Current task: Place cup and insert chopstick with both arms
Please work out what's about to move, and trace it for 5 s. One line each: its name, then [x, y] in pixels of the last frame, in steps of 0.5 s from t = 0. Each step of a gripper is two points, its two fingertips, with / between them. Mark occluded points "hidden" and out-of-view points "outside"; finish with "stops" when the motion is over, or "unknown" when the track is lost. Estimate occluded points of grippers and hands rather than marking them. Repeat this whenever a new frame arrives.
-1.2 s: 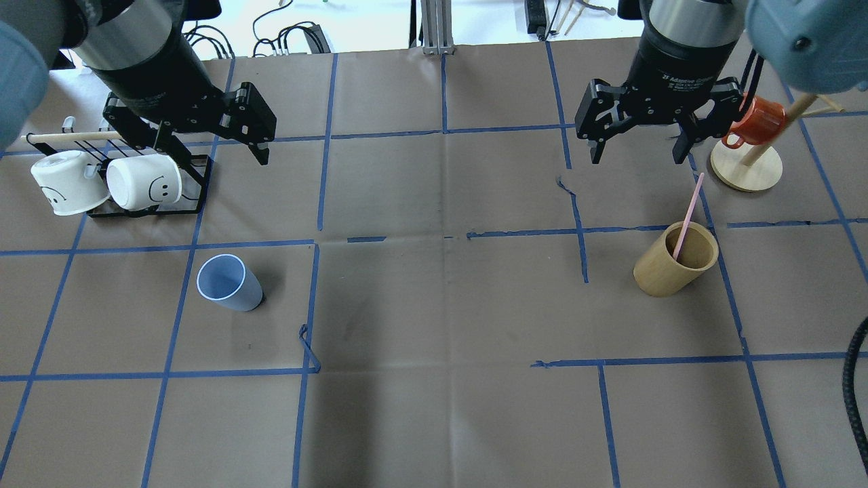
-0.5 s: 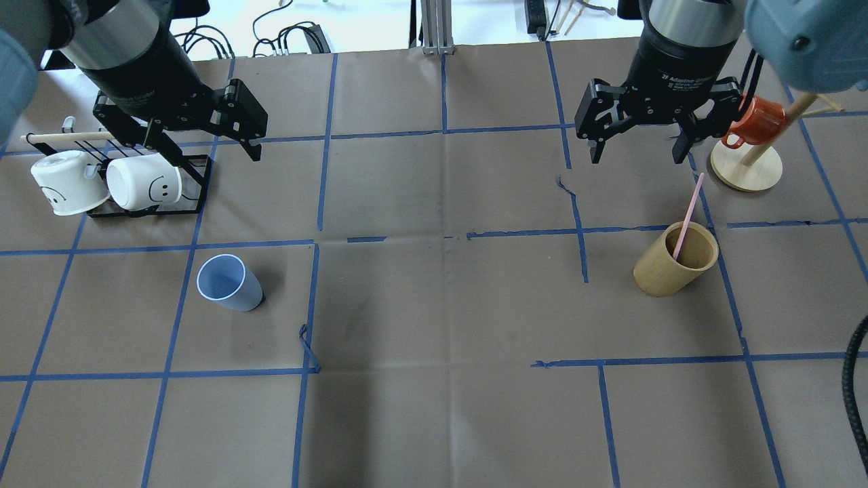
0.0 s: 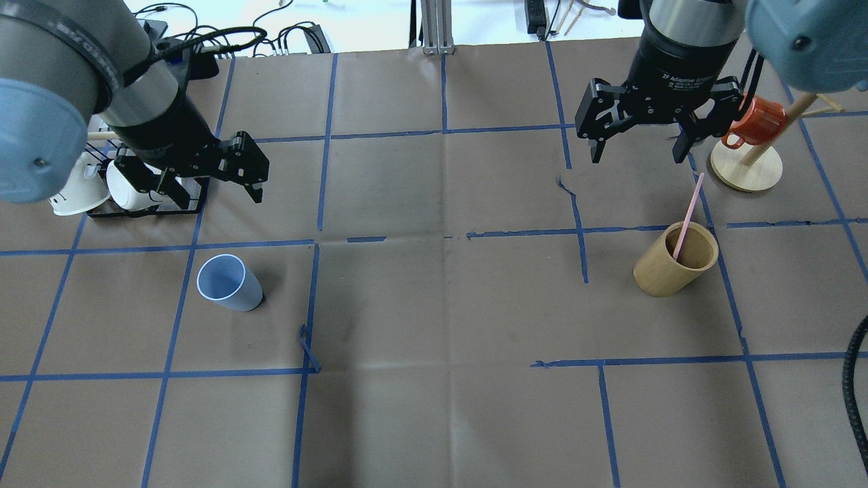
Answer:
blue cup: [231, 283] [231, 283] [231, 283] [232, 283] [244, 276] [296, 240] [401, 211] [434, 215] [442, 216] stops
pink chopstick: [684, 228] [684, 228] [684, 228] [684, 228] [684, 228] [684, 228] [684, 228] [684, 228] [687, 218] [711, 183] [686, 152]
robot's left gripper: [187, 198]/[255, 192] [217, 239]/[273, 240] [221, 265]/[271, 269] [238, 276]/[263, 278] [250, 270]/[252, 270] [306, 226]/[309, 226] [417, 196]/[420, 195] [446, 201]/[449, 200] [426, 194]/[458, 191] [322, 161]/[383, 162] [229, 181]/[299, 185]
robot's right gripper: [596, 159]/[669, 160] [597, 158]/[671, 159] [601, 156]/[675, 157] [670, 143]/[742, 141] [694, 160]/[757, 158] [666, 193]/[724, 192] [664, 196]/[711, 196] [678, 187]/[691, 187] [687, 171]/[690, 171] [706, 123]/[709, 123] [717, 82]/[720, 82]

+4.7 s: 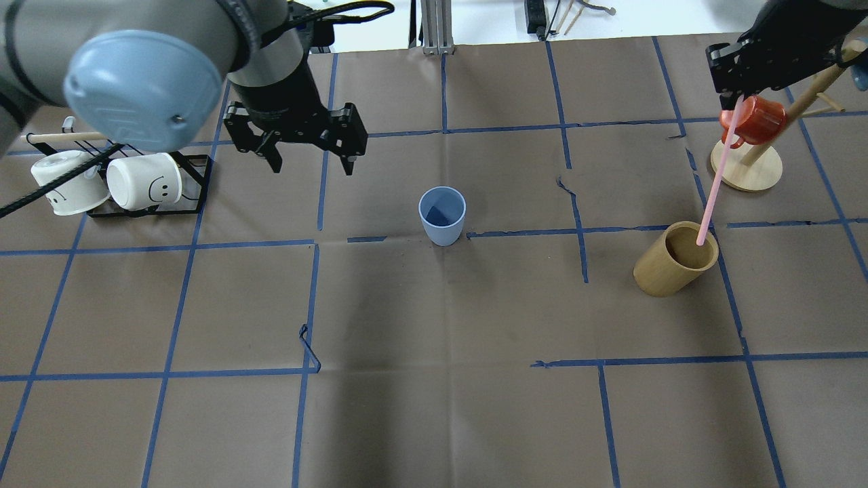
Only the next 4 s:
pink chopstick: [720, 169] [671, 144] [609, 115] [521, 96] [462, 120] [441, 154] [441, 178] stops
robot's left gripper: [284, 164]/[349, 166] [217, 186]/[288, 190] [194, 178]/[268, 180] [153, 165]/[227, 159] [146, 170]/[218, 162] [155, 171]/[226, 164] [155, 163]/[226, 157] [147, 138]/[221, 133] [177, 132]/[255, 134]
robot's right gripper: [717, 108]/[720, 108] [698, 76]/[701, 76] [603, 45]/[607, 45] [488, 35]/[491, 35] [439, 71]/[442, 71] [441, 102]/[444, 102] [434, 99]/[459, 100] [477, 85]/[542, 84] [579, 122]/[652, 123]

